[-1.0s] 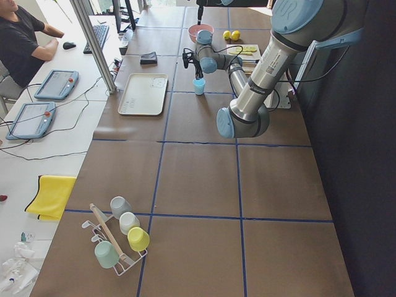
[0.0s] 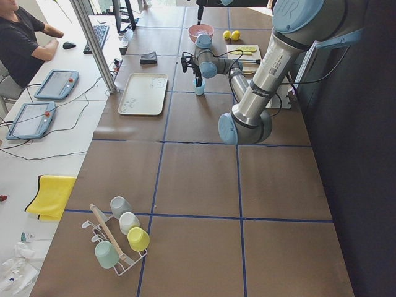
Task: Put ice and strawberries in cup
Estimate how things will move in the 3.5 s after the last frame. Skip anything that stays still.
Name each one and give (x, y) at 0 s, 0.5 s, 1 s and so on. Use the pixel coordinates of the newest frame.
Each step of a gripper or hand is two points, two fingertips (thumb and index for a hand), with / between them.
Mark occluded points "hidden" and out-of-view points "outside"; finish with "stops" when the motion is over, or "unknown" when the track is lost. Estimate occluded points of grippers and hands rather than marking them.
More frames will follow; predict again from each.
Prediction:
human hand on the right: (60, 36)/(64, 35) (60, 36)/(64, 35) (64, 32)/(68, 31) (68, 27)/(73, 26) (73, 23)/(78, 22) (83, 24)/(88, 23) (92, 26)/(99, 24) (99, 27)/(106, 24)
robot's left gripper: (196, 91)/(195, 79) (186, 126)/(189, 113) (177, 171)/(186, 156) (188, 205)/(194, 184) (197, 207)/(199, 185) (195, 206)/(198, 184) (194, 206)/(197, 185) (192, 204)/(195, 182)
robot's right gripper: (199, 21)/(200, 17) (197, 10)/(196, 4) outside outside outside outside (204, 0)/outside (203, 2)/outside

